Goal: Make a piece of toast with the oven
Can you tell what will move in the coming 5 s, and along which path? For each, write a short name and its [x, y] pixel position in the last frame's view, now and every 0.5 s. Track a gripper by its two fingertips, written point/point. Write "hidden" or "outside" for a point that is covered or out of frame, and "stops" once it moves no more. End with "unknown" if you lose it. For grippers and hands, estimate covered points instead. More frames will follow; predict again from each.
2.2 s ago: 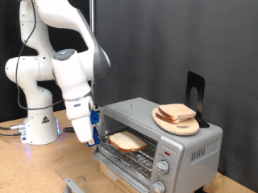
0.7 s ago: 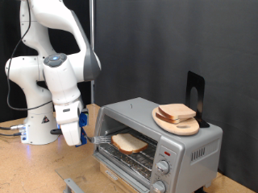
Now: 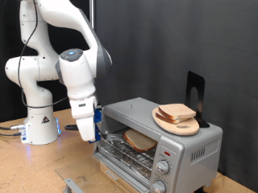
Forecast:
slotted spatula with blue grip block: [95, 133] [93, 133] [77, 130] [64, 126] [63, 118] [63, 109] [66, 105] [93, 96] [117, 92] [134, 89] [138, 94]
gripper: [93, 138]/[93, 132] [90, 138]/[90, 131] [73, 136]/[74, 129] [57, 132]/[60, 125] [55, 130]/[57, 123] [58, 114]/[60, 108] [62, 111]/[63, 105] [90, 101]/[89, 96] [115, 96]/[113, 92] [135, 92]/[132, 88] [140, 97]/[137, 93]

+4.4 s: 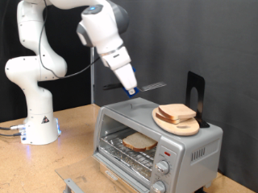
slotted spatula with blue grip block: [133, 88] [138, 93] [140, 98] [140, 102] [141, 103] [143, 102] [144, 102] [143, 102] [142, 102] stops
gripper: [131, 92]/[128, 88] [140, 96]/[137, 92] [139, 101]/[135, 96] [140, 104]/[134, 96] [142, 108]/[133, 104] [144, 106]/[135, 104] [148, 104]/[136, 103] [147, 105]/[137, 103] [143, 106]/[134, 102] [141, 107]/[134, 101] [139, 108]/[132, 99]

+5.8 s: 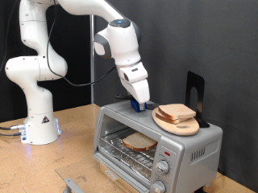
slotted spatula with blue grip block: [140, 103] [147, 101] [147, 98] [144, 98] [141, 99] stops
gripper: [141, 108]/[133, 99] [151, 102]/[140, 99] [150, 99]/[138, 97] [142, 102]/[131, 98] [139, 106]/[129, 101] [141, 106]/[132, 101] [145, 98]/[134, 94] [142, 93]/[132, 87] [128, 93]/[118, 88] [105, 94]/[100, 88] [91, 94]/[87, 87]

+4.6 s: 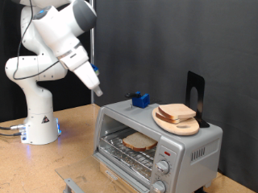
glass oven door: [97, 182] [97, 182] [97, 182] [97, 182] [97, 182] [97, 182] [97, 182] [97, 182] [97, 181] [98, 180] [101, 174]
gripper: [100, 94]/[95, 88] [90, 93]/[85, 85] [72, 100]/[74, 86] [63, 101]/[68, 80] [44, 123]/[55, 100] [44, 125]/[54, 101] [33, 152]/[48, 129] [44, 169]/[57, 146] [55, 175]/[68, 153] [63, 178]/[75, 156] [74, 161]/[80, 138]

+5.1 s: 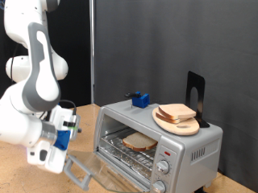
glass oven door: [102, 172] [106, 164] [107, 162] [108, 161] [113, 156] [120, 151] [125, 146] stops
gripper: [74, 157]/[80, 134] [78, 144]/[82, 121] [80, 141]/[84, 118] [81, 139]/[85, 116] [92, 120]/[96, 96] [99, 108]/[104, 85] [96, 112]/[101, 89] [93, 106]/[98, 82] [78, 102]/[83, 77] [60, 120]/[67, 94] [60, 128]/[68, 102]

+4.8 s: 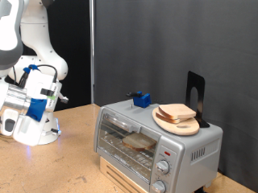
gripper: [58, 130]/[66, 104] [65, 137]/[75, 110] [74, 152]/[87, 124] [80, 157]/[94, 128] [99, 171]/[114, 141] [123, 185]/[138, 154] [128, 186]/[139, 156] outside/[145, 177] outside/[142, 175] outside/[146, 176] outside/[153, 179]

